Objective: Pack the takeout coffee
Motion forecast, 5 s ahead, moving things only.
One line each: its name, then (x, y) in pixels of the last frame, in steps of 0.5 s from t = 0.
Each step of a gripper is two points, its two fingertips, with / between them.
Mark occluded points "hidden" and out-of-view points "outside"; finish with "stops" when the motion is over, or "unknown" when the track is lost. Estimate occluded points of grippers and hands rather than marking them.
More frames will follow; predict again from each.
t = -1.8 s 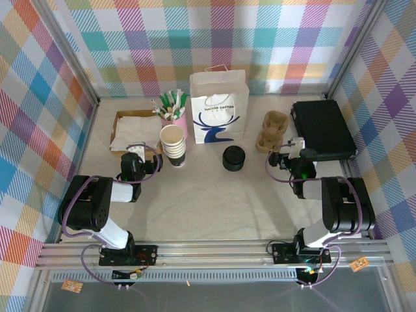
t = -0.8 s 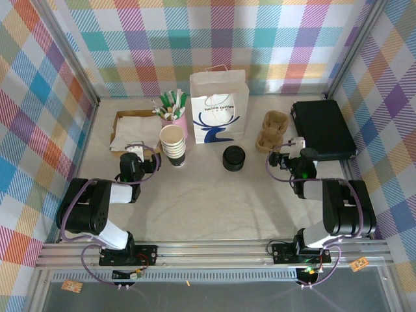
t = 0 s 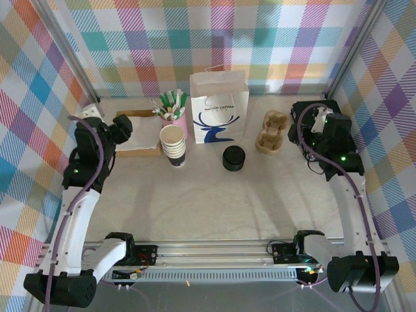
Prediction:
black paper cup: (173, 140) (173, 140) (173, 140) (173, 140) (173, 140) (173, 140) (173, 140) (173, 140) (174, 135) (174, 124) (172, 118)
robot's left gripper: (105, 126)/(122, 118) (129, 134)/(141, 128) (150, 136)/(160, 132) (156, 136)/(164, 133) (158, 138)/(164, 135) (159, 137)/(164, 135) (160, 138)/(164, 136) (162, 138)/(163, 138) (161, 133)/(161, 132) (161, 123)/(161, 123) (157, 118)/(157, 118)
robot's right gripper: (293, 129)/(307, 132) (262, 161)/(275, 164) (246, 169)/(258, 170) (237, 162)/(249, 163) (236, 162)/(248, 163) (235, 162)/(248, 162) (235, 162)/(247, 163) (235, 162)/(247, 163) (235, 162)/(247, 162) (235, 158)/(248, 159) (239, 156)/(253, 156)

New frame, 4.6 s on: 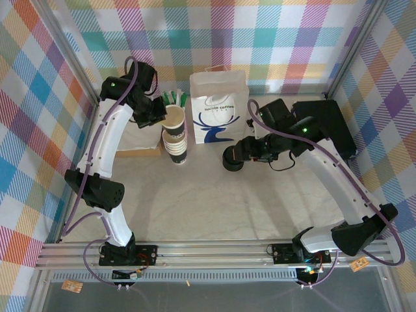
black paper cup: (174, 122) (172, 117) (184, 143) (197, 169) (205, 186) (206, 189) stops
robot's left gripper: (160, 121)/(161, 121) (157, 117)/(157, 117) (172, 140)/(172, 140) (184, 182)/(184, 182) (193, 182)/(194, 182) (195, 183)/(196, 183) (190, 179)/(200, 180) (167, 161)/(187, 162) (166, 169)/(189, 171) (168, 170)/(192, 174) (166, 172)/(191, 176)
robot's right gripper: (236, 157)/(248, 157) (241, 155)/(254, 155) (247, 155)/(273, 153) (250, 158)/(272, 155) (245, 154)/(265, 152) (245, 156)/(264, 155) (245, 156)/(265, 155) (239, 150)/(257, 146) (230, 153)/(249, 148) (229, 159)/(246, 154) (228, 160)/(245, 156)

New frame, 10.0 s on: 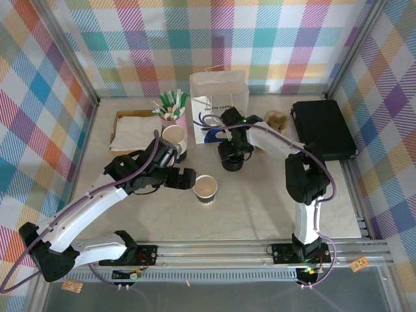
black cup lid: (233, 156) (233, 156) (236, 157) (240, 158) (243, 163) (239, 168) (229, 171) (216, 172) (213, 179) (208, 182) (206, 183)
robot's left gripper: (167, 174)/(191, 178) (167, 174)/(191, 178) (168, 173)/(192, 177) (168, 173)/(192, 177) (167, 172)/(191, 177) (161, 176)/(185, 177) (147, 183)/(172, 182) (143, 185)/(168, 183) (135, 193)/(160, 190) (136, 196)/(162, 194) (140, 194)/(165, 194)
robot's right gripper: (225, 156)/(241, 151) (226, 156)/(240, 151) (228, 154)/(242, 149) (233, 159)/(247, 154) (236, 162)/(251, 157) (232, 166)/(246, 160) (222, 169)/(236, 162) (209, 172)/(223, 163) (205, 181)/(218, 171) (199, 187)/(212, 176) (198, 186)/(210, 175)

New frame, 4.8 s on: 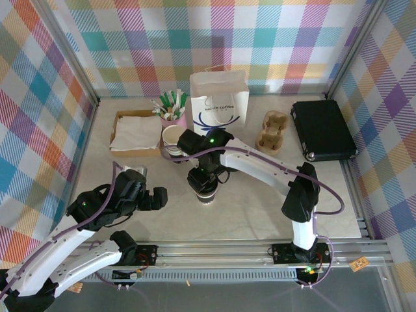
robot's left gripper: (137, 194)/(163, 194) (141, 193)/(166, 195) (141, 193)/(166, 195) (142, 193)/(167, 194) (142, 193)/(167, 194) (142, 193)/(167, 194) (151, 190)/(171, 190) (178, 187)/(185, 183) (183, 187)/(189, 183) (185, 192)/(190, 188) (187, 191)/(192, 187)
robot's right gripper: (199, 186)/(211, 176) (198, 186)/(210, 175) (198, 187)/(210, 175) (199, 189)/(212, 176) (198, 189)/(212, 177) (197, 190)/(212, 177) (196, 181)/(212, 169) (220, 176)/(229, 175) (213, 177)/(222, 178) (208, 177)/(217, 178) (206, 178)/(215, 179)

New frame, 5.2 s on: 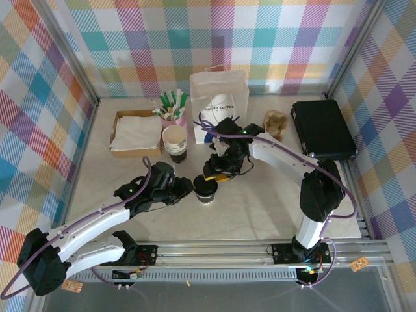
robot's right gripper: (206, 179)/(216, 180) (206, 182)/(215, 183) (205, 183)/(215, 184) (205, 183)/(215, 184) (204, 184)/(214, 185) (204, 184)/(214, 185) stops

